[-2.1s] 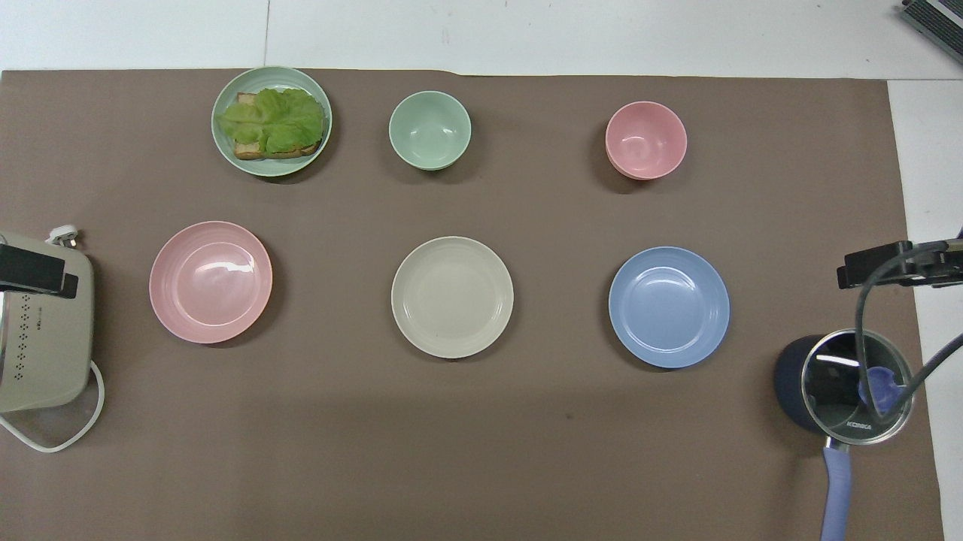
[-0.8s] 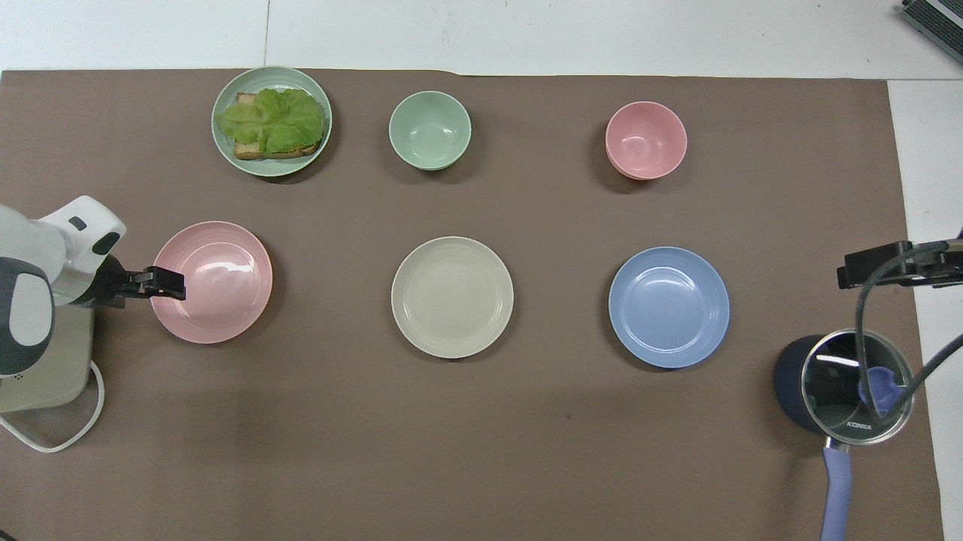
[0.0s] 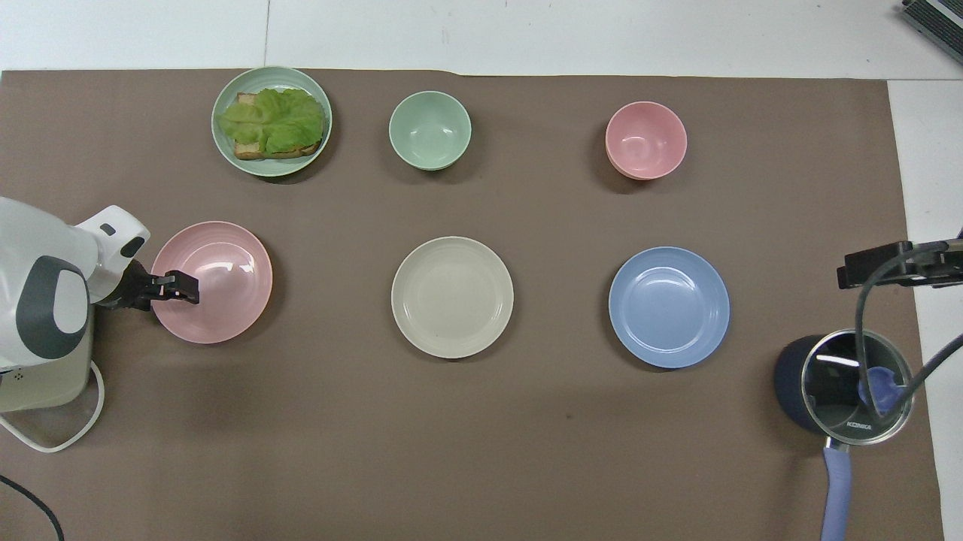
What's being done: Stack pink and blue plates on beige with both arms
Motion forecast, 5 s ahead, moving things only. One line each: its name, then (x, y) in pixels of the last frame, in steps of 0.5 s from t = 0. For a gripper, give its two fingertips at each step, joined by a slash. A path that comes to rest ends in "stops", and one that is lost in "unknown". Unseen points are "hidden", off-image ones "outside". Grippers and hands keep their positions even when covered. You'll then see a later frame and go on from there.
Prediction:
pink plate: (211, 281) (222, 287) (230, 284) (302, 270) (405, 261) (443, 276) (439, 277) (450, 293) stops
robot's left gripper: (191, 295)/(144, 303) (170, 300)/(162, 301) (156, 297)/(153, 298) (240, 286)/(237, 287) (347, 283)/(344, 284) (389, 301)/(386, 302) (389, 297)/(383, 300) (403, 288)/(361, 308) (268, 260)/(210, 275) (116, 249)/(39, 253) (76, 241)/outside

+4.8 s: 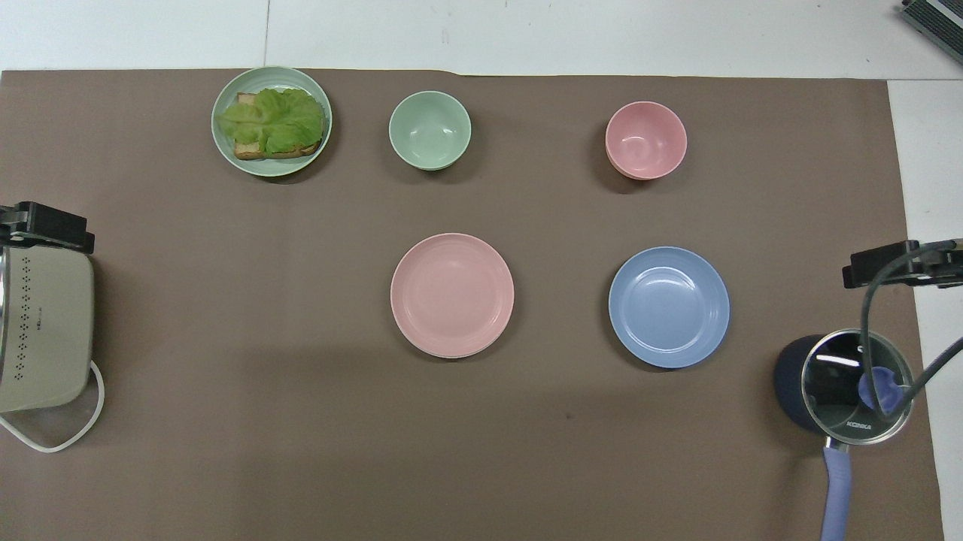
blue plate: (668, 307) (668, 307) (668, 307) (668, 307) (668, 307) (680, 314) (684, 300) (665, 284) (590, 277) (481, 286) (452, 301)
robot's left gripper: (81, 242)/outside (76, 246)/outside (60, 245)/outside stops
robot's right gripper: (941, 278)/(853, 277) (923, 260)/(841, 265) (807, 268)/(747, 273) (772, 298)/(721, 304) (760, 304)/(719, 309) (735, 307)/(731, 307) (744, 291)/(742, 291) (751, 271)/(748, 272) (666, 270)/(664, 271) (547, 287)/(544, 287) (514, 301)/(512, 301)

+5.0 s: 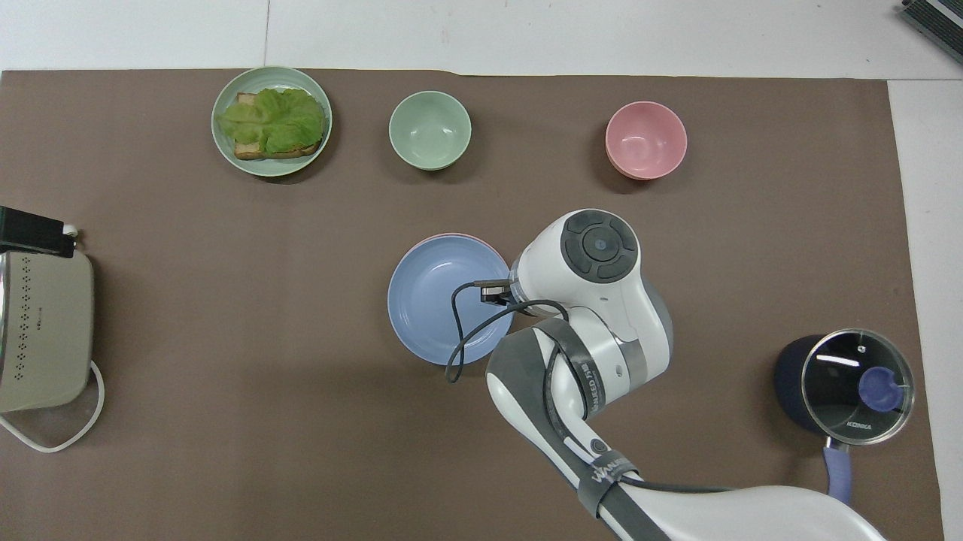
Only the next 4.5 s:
robot's right gripper: (515, 301)/(512, 301) (519, 304)/(516, 304) (533, 297)/(507, 296) (624, 247)/(563, 245) (748, 237)/(678, 227) (841, 244)/(759, 227) (938, 246)/(851, 220) outside/(887, 263) outside/(878, 269) (955, 275)/(868, 276)

